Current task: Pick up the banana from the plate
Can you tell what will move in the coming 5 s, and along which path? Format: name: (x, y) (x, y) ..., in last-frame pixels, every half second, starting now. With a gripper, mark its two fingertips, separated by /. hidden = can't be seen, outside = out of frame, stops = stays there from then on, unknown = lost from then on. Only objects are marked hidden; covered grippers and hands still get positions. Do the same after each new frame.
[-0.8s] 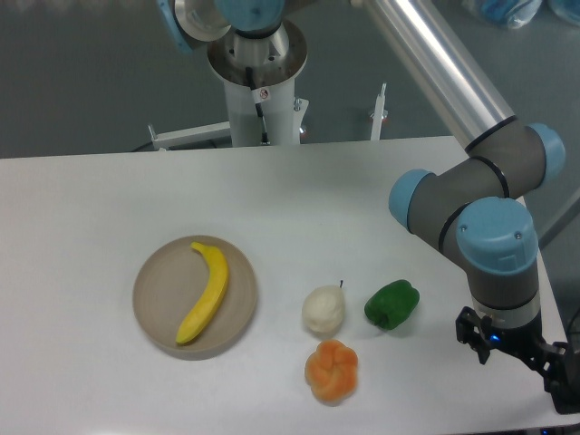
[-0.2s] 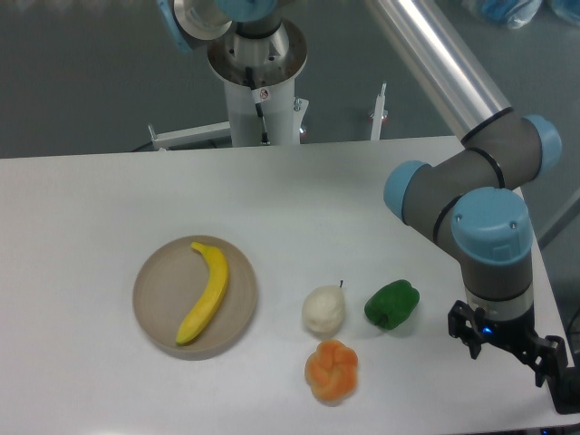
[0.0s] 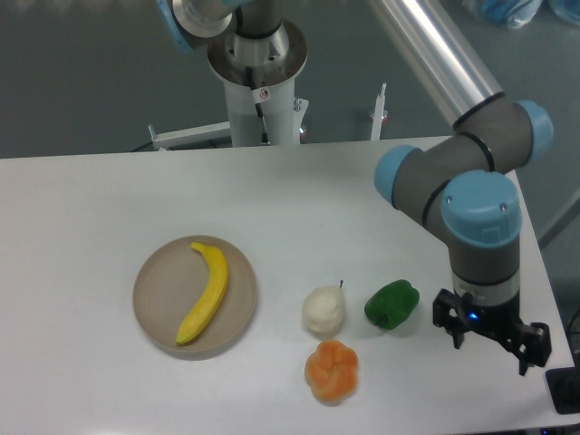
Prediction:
yellow banana: (209, 293) (209, 293) (209, 293) (209, 293) (209, 293) (209, 293) (209, 293) (208, 294) (208, 295) (223, 291) (278, 282)
gripper: (527, 372)/(466, 346) (437, 337)/(377, 322) (313, 322)/(259, 311) (248, 304)/(200, 291) (236, 293)/(191, 279) (236, 294)/(193, 280) (227, 297)/(200, 288) (223, 298)/(204, 291) (221, 299)/(207, 294) (231, 293)/(216, 288) (297, 282)/(281, 276)

